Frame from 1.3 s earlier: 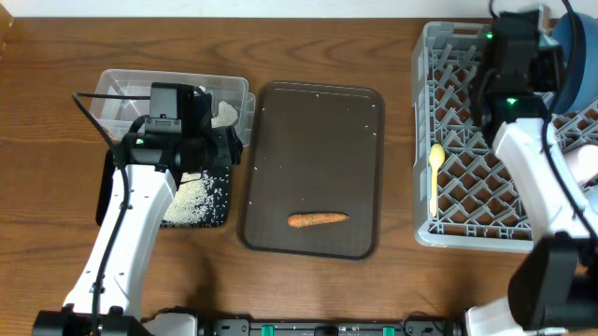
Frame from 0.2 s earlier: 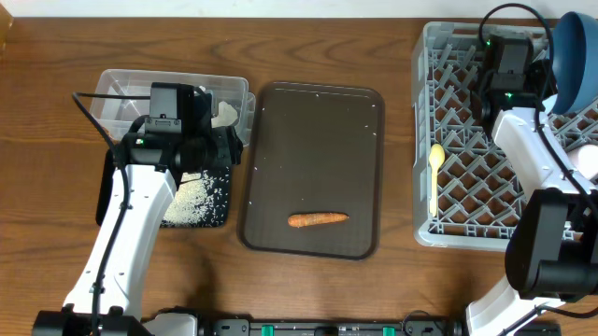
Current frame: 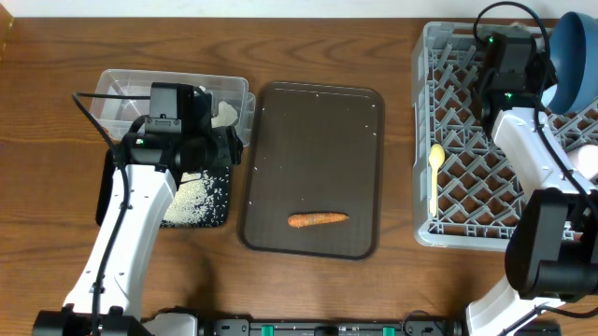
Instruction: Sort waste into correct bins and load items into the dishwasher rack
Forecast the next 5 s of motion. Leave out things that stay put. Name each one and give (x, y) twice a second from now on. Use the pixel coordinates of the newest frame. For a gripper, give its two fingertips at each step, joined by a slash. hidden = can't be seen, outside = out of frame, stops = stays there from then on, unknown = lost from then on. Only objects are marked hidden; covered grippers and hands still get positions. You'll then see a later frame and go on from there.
small light blue bowl: (543, 85) (532, 89) (522, 93) (513, 96) (515, 97) (513, 98) (497, 103) (485, 113) hidden hidden hidden
robot's left gripper: (216, 149)/(241, 145) (216, 149)/(241, 145) (216, 149)/(241, 145) (216, 149)/(241, 145) (216, 149)/(241, 145) (216, 150)/(241, 146) (216, 150)/(241, 146) (216, 150)/(241, 146) (216, 150)/(241, 146) (263, 190)/(293, 170) (293, 231)/(318, 202)
robot's right gripper: (553, 67)/(553, 67) (546, 77)/(546, 77) (536, 86)/(536, 86) (520, 83)/(520, 83) (525, 78)/(525, 78) (528, 84)/(528, 84) (500, 87)/(505, 84) (470, 115)/(499, 99) (407, 107)/(447, 91) (385, 110)/(424, 94) (384, 110)/(423, 93)

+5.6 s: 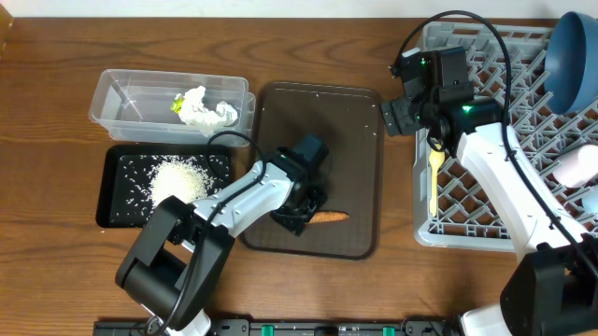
orange carrot: (318, 219) (318, 218) (306, 210) (280, 202) (209, 201) (154, 202) (159, 206) stops
robot's left gripper: (302, 228)/(316, 210) (294, 215)/(302, 205) (289, 210)/(296, 203) (256, 182)/(263, 176) (151, 179)/(156, 171) (126, 202)/(130, 194) (131, 205)/(137, 196) (127, 189)/(145, 173) (188, 163)/(224, 161) (176, 181)/(218, 176) (153, 200)/(205, 198)
robot's right gripper: (384, 110)/(423, 93) (384, 110)/(423, 93) (384, 110)/(423, 93) (384, 111)/(423, 94) (384, 111)/(423, 94) (384, 112)/(424, 95) (384, 112)/(424, 95) (386, 104)/(430, 92) (396, 98)/(438, 93) (430, 129)/(474, 134) (450, 145)/(501, 149)

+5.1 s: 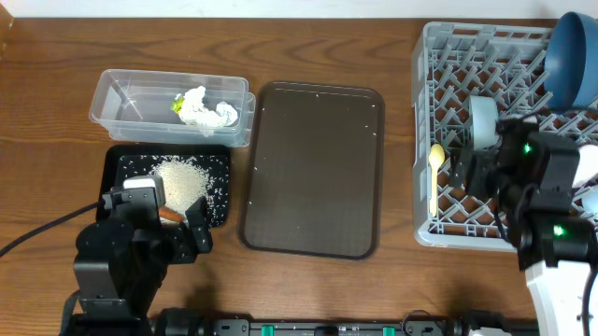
robot's left gripper: (152, 202)/(204, 200) (152, 204)/(205, 201) (152, 204)/(205, 201) (152, 204)/(205, 201) (152, 204)/(205, 201) (152, 204)/(205, 201) (152, 204)/(205, 201) (152, 204)/(205, 201) (152, 208)/(205, 205) (157, 197)/(207, 194) (163, 187)/(211, 186)
robot's right gripper: (453, 153)/(505, 158) (455, 164)/(507, 170) (455, 166)/(507, 173) (460, 165)/(517, 165) (446, 177)/(504, 169) (436, 194)/(488, 188) stops

